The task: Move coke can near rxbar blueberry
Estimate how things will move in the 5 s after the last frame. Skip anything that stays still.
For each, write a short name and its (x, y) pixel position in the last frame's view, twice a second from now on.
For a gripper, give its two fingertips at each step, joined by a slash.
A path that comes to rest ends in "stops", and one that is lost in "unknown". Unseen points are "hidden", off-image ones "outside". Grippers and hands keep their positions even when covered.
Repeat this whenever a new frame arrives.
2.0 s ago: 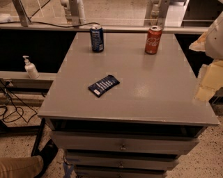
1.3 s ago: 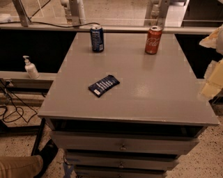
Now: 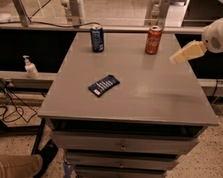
red coke can: (153, 40) (153, 40) (153, 40) (153, 40) (153, 40) (153, 40) (153, 40) (155, 39) (155, 40) (151, 44) (148, 48)
robot gripper: (171, 61)/(186, 46) (169, 60)/(183, 45) (159, 58)/(173, 44) (149, 56)/(162, 42) (144, 53)/(158, 39) (141, 50)/(155, 37) (141, 46)/(153, 35) (145, 44)/(152, 37) (147, 44)/(152, 38) (143, 49)/(148, 42) (139, 55)/(144, 46)

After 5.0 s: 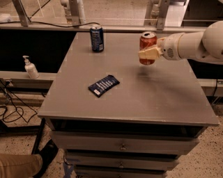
red coke can: (148, 48) (141, 56) (133, 63) (126, 69) (123, 71) (124, 68) (127, 59) (127, 62) (128, 67) (127, 71) (126, 73)
robot gripper: (139, 55)/(144, 46) (131, 63)/(137, 53) (124, 69)/(129, 59) (116, 75)/(122, 65) (114, 78)/(120, 66) (115, 75)/(120, 64) (117, 66)/(123, 55) (118, 68)/(124, 57) (118, 74)/(124, 63) (118, 78)/(123, 67) (118, 81)/(123, 69)

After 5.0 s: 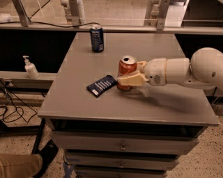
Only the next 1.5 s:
robot gripper: (118, 81)/(123, 69) (118, 82)/(124, 68) (120, 86)/(132, 63) (123, 89)/(139, 59)

